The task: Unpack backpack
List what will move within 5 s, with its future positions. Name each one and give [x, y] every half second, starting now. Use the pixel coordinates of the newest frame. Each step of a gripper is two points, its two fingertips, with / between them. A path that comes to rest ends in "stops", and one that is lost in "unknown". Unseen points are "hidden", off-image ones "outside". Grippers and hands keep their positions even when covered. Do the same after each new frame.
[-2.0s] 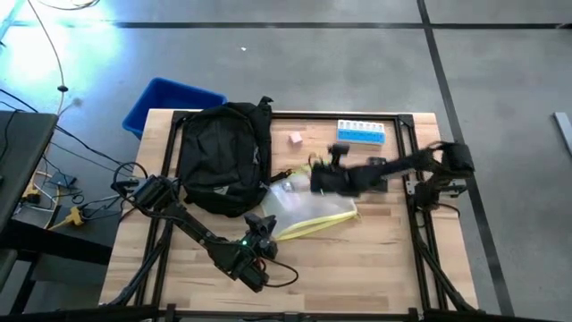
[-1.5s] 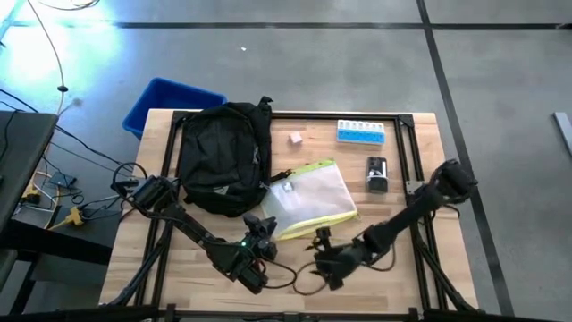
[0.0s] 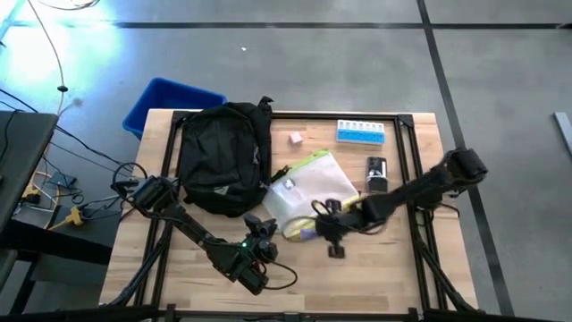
translucent pouch with yellow zipper: [311, 194] [310, 194] [311, 195] [312, 194] [312, 194] [312, 193] [312, 191] [311, 189] [309, 184] [306, 182] [306, 180]
purple coiled cable: [311, 233] [318, 198] [316, 147] [317, 126] [321, 129] stops
robot's left gripper: [276, 220]/[277, 223] [278, 221]/[279, 225] [278, 220]/[279, 223] [282, 211]/[283, 214] [280, 221]/[281, 224] [279, 230]/[279, 234] [282, 219]/[284, 223] [281, 207]/[283, 212] [282, 209]/[284, 213] stops
robot's right gripper: [319, 235]/[319, 234] [323, 175]/[323, 174] [318, 131]/[319, 130] [320, 123]/[321, 121] [327, 135]/[330, 126] [314, 210]/[316, 201] [308, 232]/[308, 224] [302, 221]/[304, 207] [298, 216]/[298, 202] [282, 209]/[282, 195] [288, 202]/[288, 201]

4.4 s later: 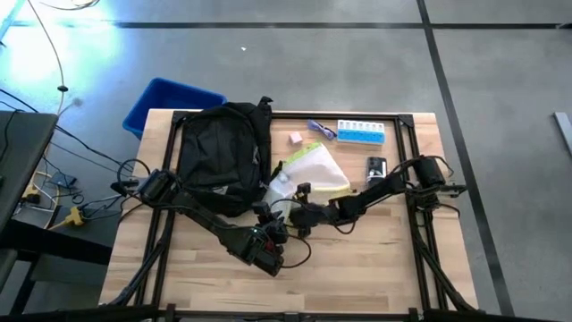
small clear packet with green contents: hidden hidden [315, 237] [310, 202] [298, 132] [288, 120] [292, 126] [294, 131] stops
robot's left gripper: [282, 211]/[283, 215] [282, 213]/[283, 217] [282, 214]/[283, 219] [282, 215]/[283, 219] [282, 217]/[283, 222] [283, 218]/[284, 223] [283, 219]/[284, 223] [282, 222]/[283, 227] [282, 211]/[283, 215] [273, 203]/[275, 207] [273, 205]/[275, 209]
robot's right gripper: [284, 212]/[284, 198] [286, 201]/[286, 199] [311, 230]/[311, 230] [320, 202]/[320, 202] [300, 141]/[300, 141] [292, 129]/[293, 128] [297, 143]/[301, 133] [313, 208]/[315, 198] [307, 223]/[307, 214] [292, 201]/[294, 190] [299, 213]/[301, 203]

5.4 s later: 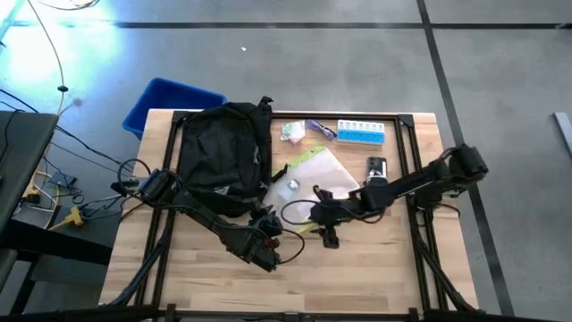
small black and silver item: [293, 184] [296, 187] [298, 190] [300, 193] [300, 190] [299, 188] stops
robot's right gripper: [310, 231]/[309, 220] [317, 228]/[315, 217] [321, 255]/[319, 243] [310, 257]/[306, 246] [307, 229]/[306, 218] [308, 214]/[307, 200] [320, 210]/[316, 192] [324, 215]/[318, 197] [326, 219]/[320, 201] [326, 218]/[320, 202] [325, 225]/[319, 210]

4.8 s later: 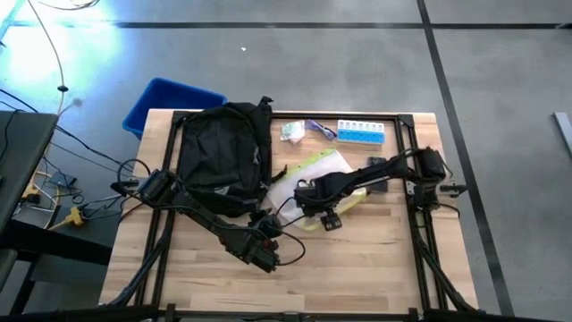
translucent pouch with yellow zipper: [316, 188] [316, 189] [316, 190] [316, 191] [316, 191] [316, 191] [317, 191] [316, 185] [314, 175] [314, 178] [316, 186]
flat pink card pack: hidden hidden hidden [293, 127] [290, 144] [288, 154] [288, 154] [284, 150] [279, 145] stops
robot's right gripper: [325, 218]/[320, 203] [337, 261]/[328, 245] [308, 168]/[309, 151] [287, 137]/[295, 127] [273, 138]/[284, 125] [297, 166]/[302, 145] [314, 261]/[312, 239] [307, 202]/[319, 185] [301, 204]/[310, 186] [301, 206]/[315, 187] [303, 217]/[309, 196]

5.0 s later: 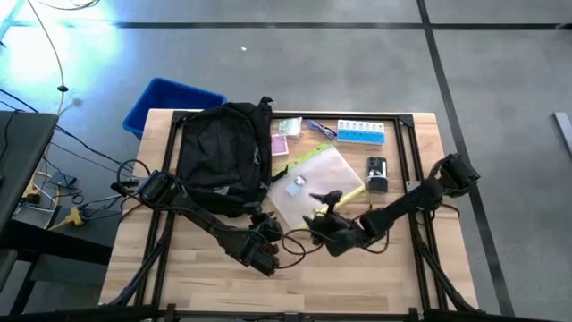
translucent pouch with yellow zipper: [316, 186] [316, 186] [317, 190] [323, 208] [323, 196] [322, 195] [323, 198] [325, 194] [332, 186] stops
small black and silver item: [300, 181] [300, 181] [301, 185] [307, 209] hidden hidden [331, 221] [331, 221] hidden hidden hidden
small light blue square: [293, 189] [293, 189] [293, 189] hidden hidden hidden [318, 192] [320, 190] [326, 185] stops
black rectangular package: [377, 174] [377, 174] [377, 174] [377, 174] [377, 174] [377, 174] [377, 174] [378, 171] [381, 161] stops
robot's right gripper: [303, 217]/[309, 196] [313, 225]/[312, 210] [307, 200]/[308, 196] [309, 196]/[309, 196] [308, 194]/[308, 194] [302, 216]/[304, 202] [320, 272]/[321, 258] [335, 237]/[339, 228] [347, 217]/[351, 209] [336, 212]/[343, 197] [335, 215]/[342, 202]

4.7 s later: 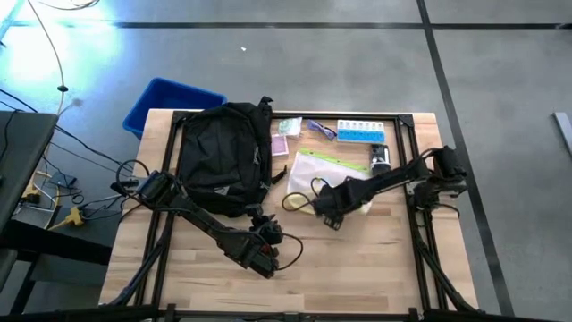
translucent pouch with yellow zipper: [330, 183] [330, 184] [330, 188] [330, 188] [330, 188] [330, 188] [330, 188] [331, 187] [331, 188] [330, 197] [325, 206]
robot's left gripper: [275, 215]/[276, 219] [275, 216]/[277, 220] [276, 215]/[277, 220] [258, 209]/[259, 213] [256, 205]/[258, 209] [259, 207]/[261, 211] [277, 219]/[277, 224] [301, 204]/[299, 211] [298, 195]/[298, 196] [306, 203]/[306, 203] [306, 222]/[306, 222]
robot's right gripper: [335, 211]/[342, 197] [336, 215]/[342, 205] [335, 246]/[335, 239] [308, 179]/[310, 172] [301, 129]/[306, 125] [303, 138]/[312, 126] [316, 223]/[321, 206] [322, 232]/[328, 215] [325, 241]/[331, 225] [318, 266]/[320, 250] [315, 235]/[323, 223]

